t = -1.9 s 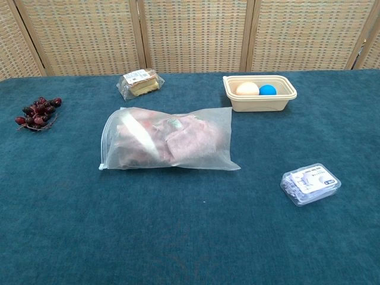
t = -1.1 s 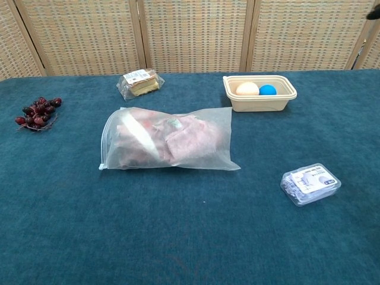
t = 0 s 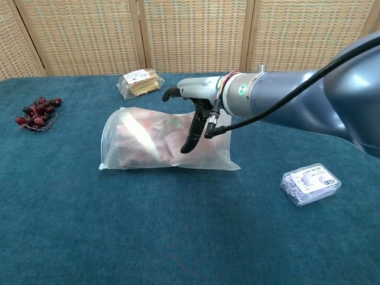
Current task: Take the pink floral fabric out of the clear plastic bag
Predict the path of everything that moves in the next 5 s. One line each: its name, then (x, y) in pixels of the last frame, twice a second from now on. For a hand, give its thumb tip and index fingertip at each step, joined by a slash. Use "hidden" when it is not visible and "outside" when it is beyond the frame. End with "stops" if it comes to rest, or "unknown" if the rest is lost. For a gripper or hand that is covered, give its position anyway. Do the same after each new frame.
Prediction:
clear plastic zip bag: (168, 140) (168, 142) (163, 142) (163, 138) (163, 116) (161, 108) (165, 107) (167, 109) (173, 113) (177, 116) (178, 119)
pink floral fabric: (166, 139) (166, 141) (161, 140) (161, 137) (162, 115) (160, 107) (164, 106) (166, 108) (171, 112) (175, 115) (175, 118)
left robot hand: outside outside outside outside (0, 80)/(5, 43) (55, 104)/(69, 71) (89, 115)/(105, 76) (108, 115)/(130, 74) (116, 112)/(140, 79) (121, 110)/(144, 83) (122, 109)/(141, 86)
right robot hand: (182, 151)/(164, 100) (185, 160)/(174, 114) (178, 156)/(171, 122) (177, 145)/(169, 113) (179, 122)/(174, 86) (178, 114)/(173, 78) (182, 112)/(178, 75) (179, 113)/(175, 75) (178, 112)/(173, 77) (178, 111)/(174, 79) (182, 112)/(177, 81)

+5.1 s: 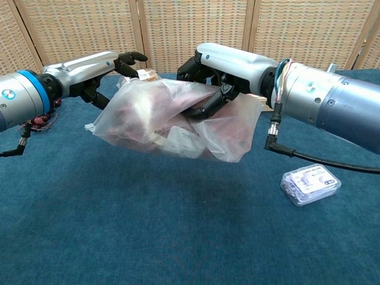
clear plastic zip bag: (178, 119) (172, 148) (173, 151) (175, 151) (175, 152) (173, 152) (173, 153) (174, 153) (177, 154) (189, 150) (238, 125)
pink floral fabric: (176, 118) (168, 143) (168, 144) (169, 144) (169, 145) (168, 145) (169, 146) (169, 146) (171, 147) (161, 138) (108, 95)
left robot hand: (122, 109)/(140, 86) (131, 103)/(139, 97) (138, 98)/(145, 93) (141, 96)/(149, 91) (140, 95)/(148, 91) (138, 94)/(146, 90) (138, 97)/(146, 92) (138, 96)/(145, 91) (137, 95)/(145, 90) (123, 82)/(130, 78) (59, 28)/(65, 22)
right robot hand: (182, 112)/(178, 81) (217, 145)/(186, 76) (283, 157)/(227, 88) (267, 216)/(185, 187) (229, 214)/(160, 197) (218, 210)/(157, 193) (203, 204)/(163, 193) (198, 202)/(175, 195) (197, 200)/(182, 194) (212, 193)/(198, 187) (275, 150)/(263, 146)

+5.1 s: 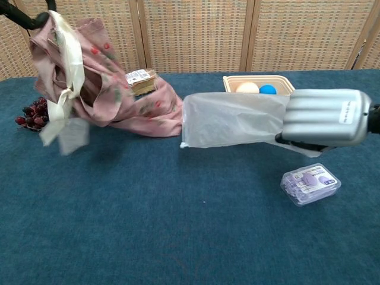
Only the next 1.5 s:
clear plastic zip bag: (248, 121) (286, 115) (291, 122) (289, 135)
pink floral fabric: (98, 86) (64, 91) (68, 126) (68, 126)
left robot hand: (46, 17)/(52, 11) (17, 27)/(24, 23) outside outside
right robot hand: (288, 141)/(276, 138) (324, 124)/(312, 120) (373, 141)/(306, 95) (379, 107)/(376, 56)

